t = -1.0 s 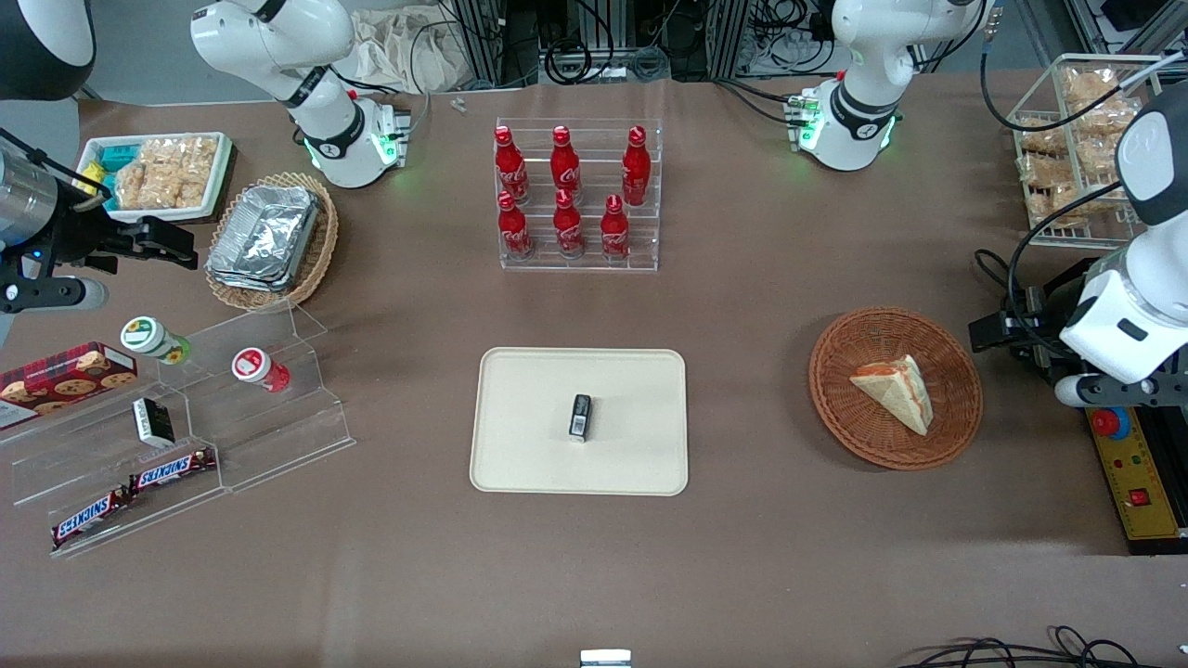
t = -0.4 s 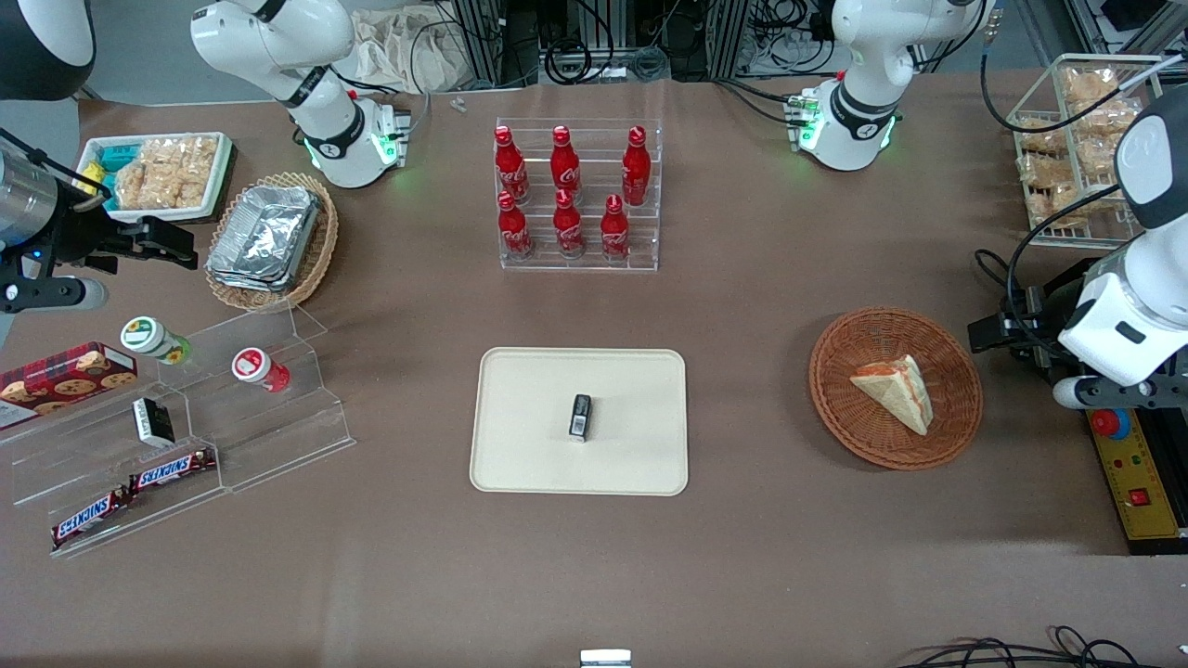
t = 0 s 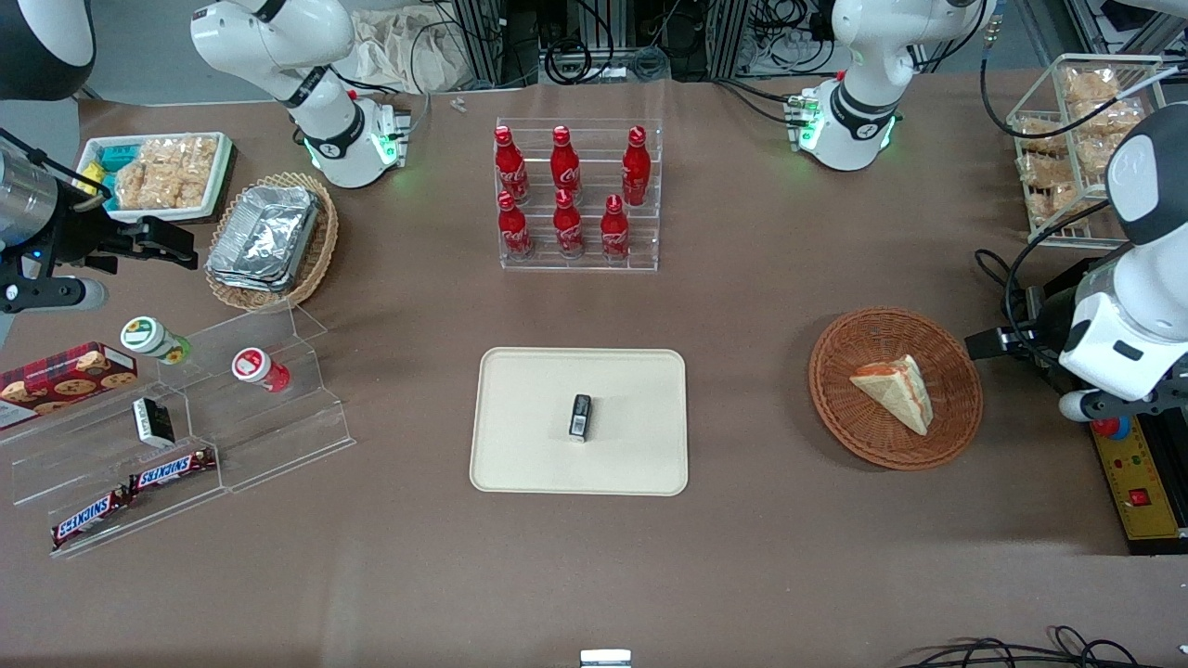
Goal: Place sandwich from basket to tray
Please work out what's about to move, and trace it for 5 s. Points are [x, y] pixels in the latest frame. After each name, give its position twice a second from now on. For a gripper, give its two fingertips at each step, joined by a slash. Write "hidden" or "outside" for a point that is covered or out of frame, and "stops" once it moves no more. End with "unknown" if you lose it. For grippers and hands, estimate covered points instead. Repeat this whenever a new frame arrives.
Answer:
triangular sandwich: [897, 392] [897, 392] [897, 392] [897, 392] [897, 392] [897, 392] [897, 392] [908, 402] [895, 407] [875, 411] [772, 421]
gripper: [975, 364]/[1044, 352] [965, 379]/[1024, 354] [943, 403]/[986, 367] [918, 404]/[951, 363] [903, 408]/[931, 366] [895, 400]/[922, 360] [894, 403]/[911, 373] [906, 404]/[913, 392] [949, 412]/[956, 403] [909, 408]/[919, 400] [759, 415]/[771, 410]

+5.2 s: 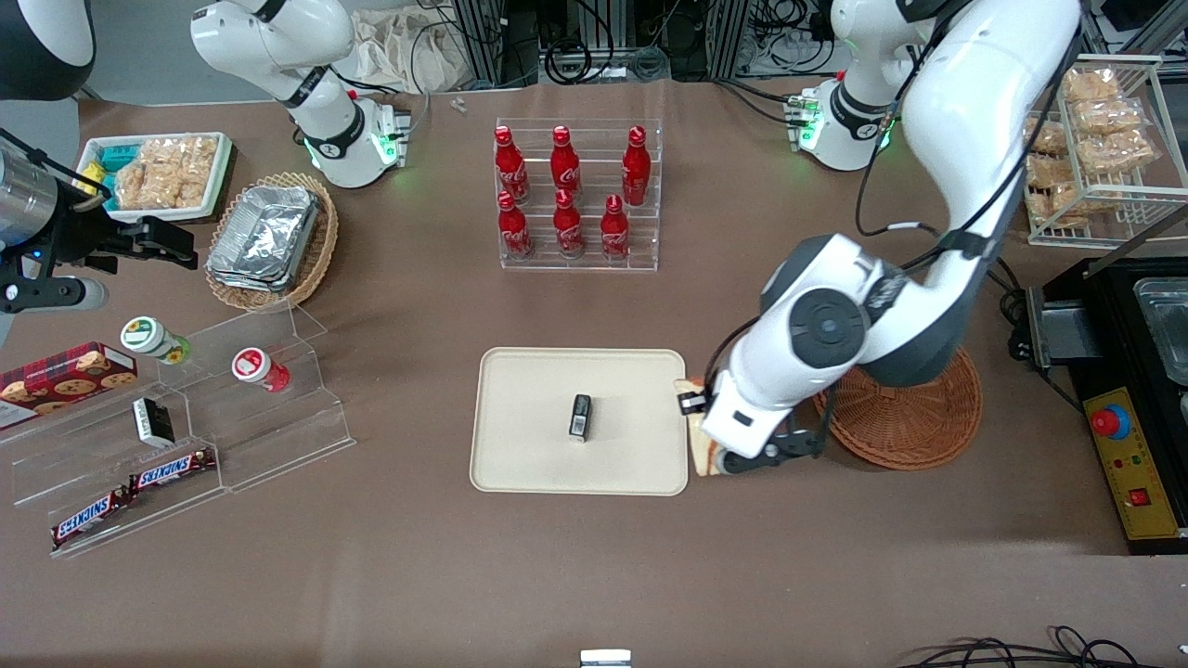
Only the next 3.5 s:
triangular sandwich: [707, 427] hidden hidden hidden hidden [657, 438] stops
gripper: [706, 418]/[717, 415] [676, 419]/[687, 417] [664, 430]/[674, 428] [657, 434]/[667, 432] [640, 436]/[682, 428] [649, 448]/[703, 433] [744, 415]/[806, 398] [842, 375]/[909, 366]

